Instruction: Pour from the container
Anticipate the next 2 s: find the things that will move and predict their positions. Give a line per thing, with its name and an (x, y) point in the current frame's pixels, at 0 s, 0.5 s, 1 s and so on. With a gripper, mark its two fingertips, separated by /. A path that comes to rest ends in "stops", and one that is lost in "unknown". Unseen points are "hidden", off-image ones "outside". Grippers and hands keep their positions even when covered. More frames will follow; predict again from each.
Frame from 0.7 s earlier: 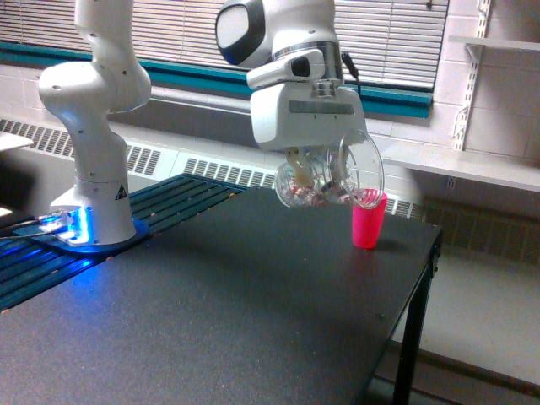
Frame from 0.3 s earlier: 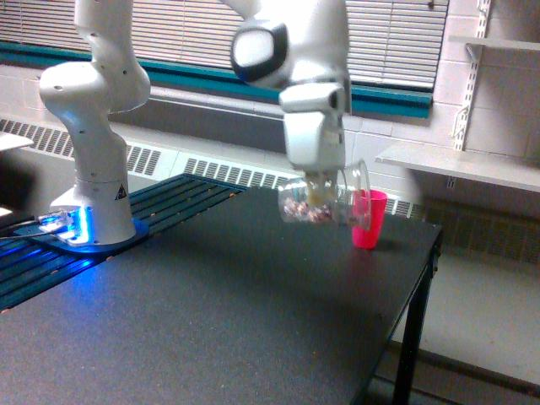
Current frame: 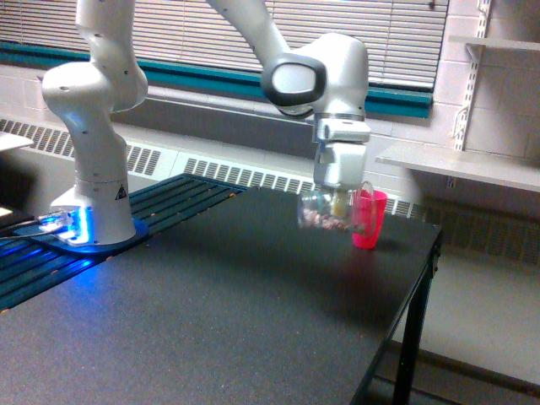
clear plastic jar: (337, 209) (350, 177) (363, 145) (357, 148) (357, 149)
wrapped candy: (353, 227) (379, 233) (405, 239) stops
wrapped candy: (339, 224) (356, 192) (374, 159) (390, 208) (404, 228)
wrapped candy: (327, 223) (343, 190) (358, 158) (353, 195) (349, 221)
wrapped candy: (317, 220) (334, 188) (351, 156) (354, 161) (351, 204)
wrapped candy: (310, 216) (327, 184) (345, 152) (344, 156) (368, 197)
gripper: (333, 216)/(332, 215) (360, 179)/(357, 180) (362, 150)/(359, 151) (354, 153)/(351, 154) (356, 153)/(353, 154)

